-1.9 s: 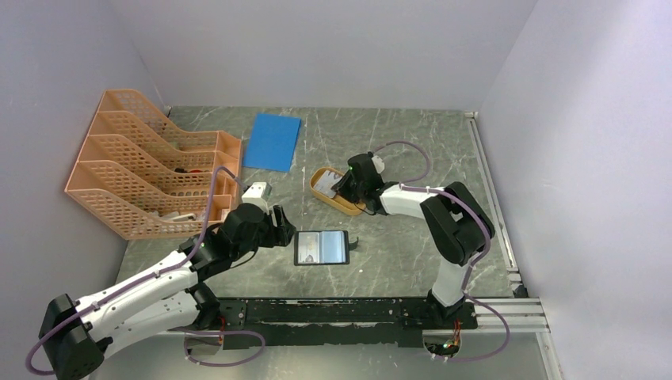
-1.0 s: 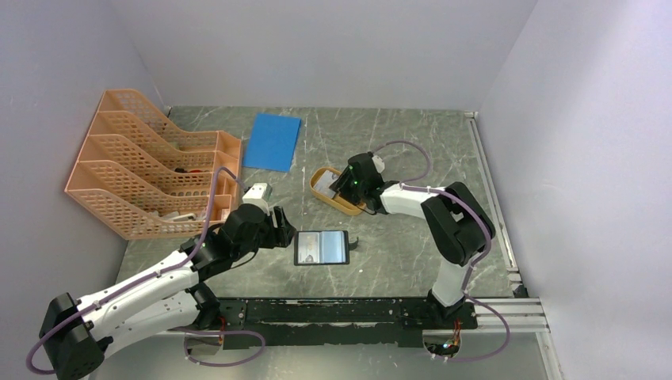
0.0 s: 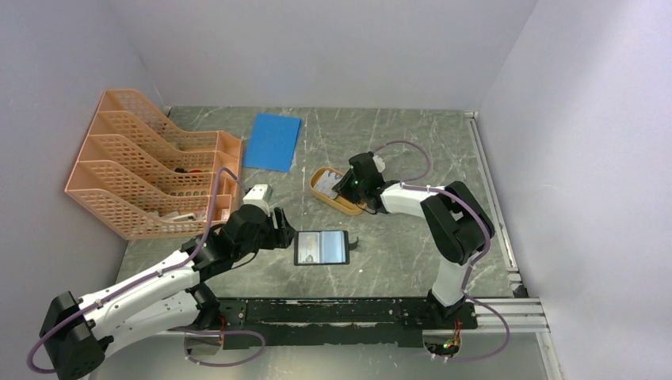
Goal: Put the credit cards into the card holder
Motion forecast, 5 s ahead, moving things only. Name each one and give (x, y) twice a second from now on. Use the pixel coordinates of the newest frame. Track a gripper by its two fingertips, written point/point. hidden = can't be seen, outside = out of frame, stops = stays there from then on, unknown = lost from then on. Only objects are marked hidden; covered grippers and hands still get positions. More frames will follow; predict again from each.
robot's left gripper: (276, 230)/(295, 231) (277, 230)/(296, 231) (278, 231)/(296, 232) (278, 231)/(296, 232) (278, 231)/(296, 232) (278, 232)/(297, 233) (278, 232)/(297, 233) (278, 230)/(297, 231) (291, 186)/(311, 184) (303, 178)/(320, 177) (293, 185)/(310, 184)
robot's right gripper: (334, 188)/(339, 192) (334, 188)/(340, 192) (327, 182)/(339, 191) (330, 186)/(342, 194) (334, 188)/(341, 193) (339, 190)/(343, 193) (336, 186)/(346, 192) (333, 181)/(345, 187) (354, 188)/(368, 193) (363, 202)/(371, 204) (368, 199)/(369, 199)

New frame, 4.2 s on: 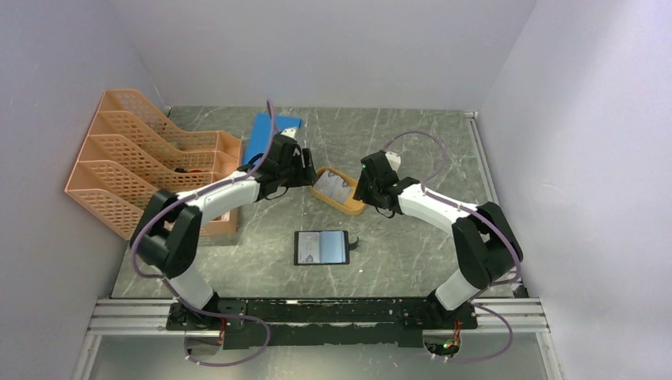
silver credit card: (327, 183) (325, 189) (323, 196) stops
robot's left gripper: (300, 179)/(317, 178) (298, 181)/(315, 181) (292, 186)/(309, 185) (290, 190)/(308, 189) (280, 198)/(298, 198) (279, 200)/(297, 200) stops
robot's right gripper: (357, 195)/(371, 200) (366, 199)/(368, 199) (368, 199)/(369, 199) (351, 182)/(368, 186) (314, 200)/(335, 205) (320, 197)/(338, 201) (326, 197)/(339, 200) (330, 196)/(340, 199) (321, 194)/(341, 200) (322, 198)/(335, 201) (325, 197)/(333, 199)

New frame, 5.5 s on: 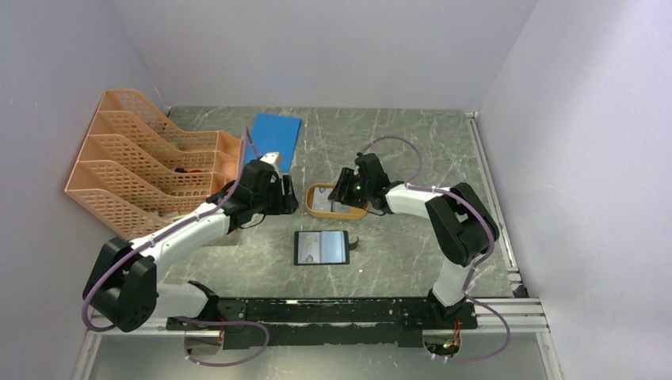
robot's left gripper: (280, 205)/(298, 205) (288, 211)/(304, 210) (298, 204)/(311, 203) (306, 203)/(308, 202) (304, 201)/(307, 201) (299, 184)/(322, 184) (307, 186)/(310, 186) (311, 190)/(322, 192) (310, 197)/(328, 200) stops

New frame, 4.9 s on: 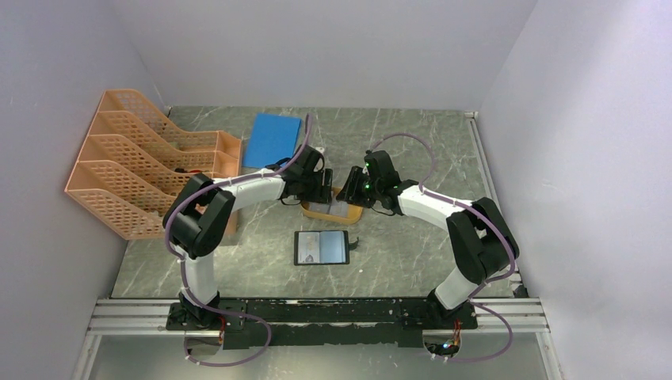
silver credit card: (319, 200) (320, 200) (321, 200) (321, 200) (321, 200) (321, 201) (322, 202) (324, 202) (326, 200) (330, 193) (334, 191)
robot's left gripper: (314, 200)/(332, 202) (312, 184)/(331, 186) (289, 192)/(307, 193) (290, 199)/(306, 199) (290, 200)/(306, 200) (290, 200)/(306, 201) (291, 200)/(307, 201) (291, 200)/(306, 201) (291, 200)/(306, 201) (291, 198)/(307, 198) (276, 177)/(304, 174)
robot's right gripper: (338, 197)/(348, 201) (332, 201)/(347, 206) (323, 199)/(338, 205) (326, 198)/(334, 201) (331, 200)/(338, 203) (329, 202)/(337, 206) (331, 202)/(333, 203) (335, 202)/(336, 203) (335, 200)/(335, 200) (339, 193)/(339, 193) (340, 188)/(340, 188)

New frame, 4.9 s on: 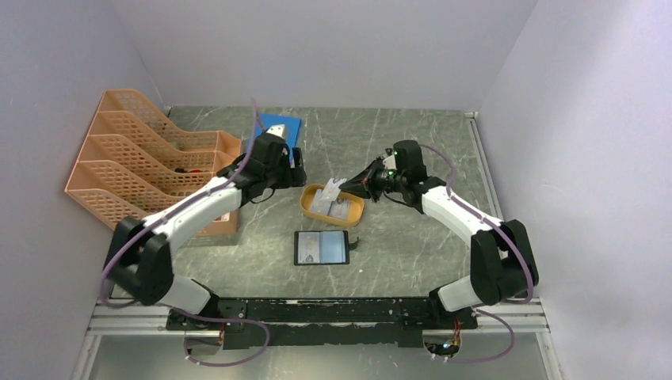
silver credit card: (332, 191) (346, 197) (362, 230) (366, 233) (370, 228) (370, 228) (367, 230) (359, 236) (347, 255) (346, 261) (346, 262)
robot's left gripper: (282, 179)/(306, 178) (275, 202)/(301, 204) (303, 235)/(329, 246) (309, 225)/(334, 235) (315, 234)/(335, 243) (322, 245)/(337, 254) (324, 246)/(330, 249) (325, 246)/(326, 247) stops
robot's right gripper: (340, 187)/(340, 188) (357, 199)/(357, 199) (371, 237)/(371, 237) (373, 230)/(373, 230) (376, 227)/(376, 227) (375, 227)/(376, 227) (375, 227)/(375, 227) (366, 233)/(366, 233) (352, 250)/(352, 250) (351, 259)/(351, 259) (351, 251)/(351, 251)

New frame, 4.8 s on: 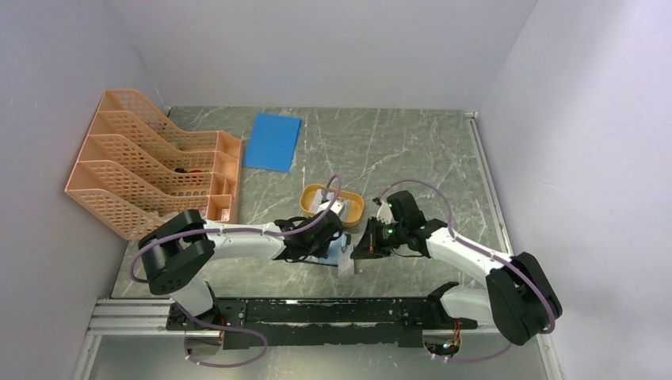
silver credit card: (346, 261) (344, 262) (343, 264) (343, 266) (340, 268) (340, 267) (341, 264) (341, 255) (338, 254) (336, 251) (334, 250)
robot's right gripper: (351, 256)/(351, 256) (349, 255)/(349, 255) (349, 259)/(349, 259) (350, 262)/(350, 262) (345, 263)/(346, 263) (345, 262)/(345, 262) (348, 259)/(348, 259) (346, 249)/(346, 249) (343, 250)/(343, 250) (345, 242)/(345, 242) (341, 243)/(341, 243)

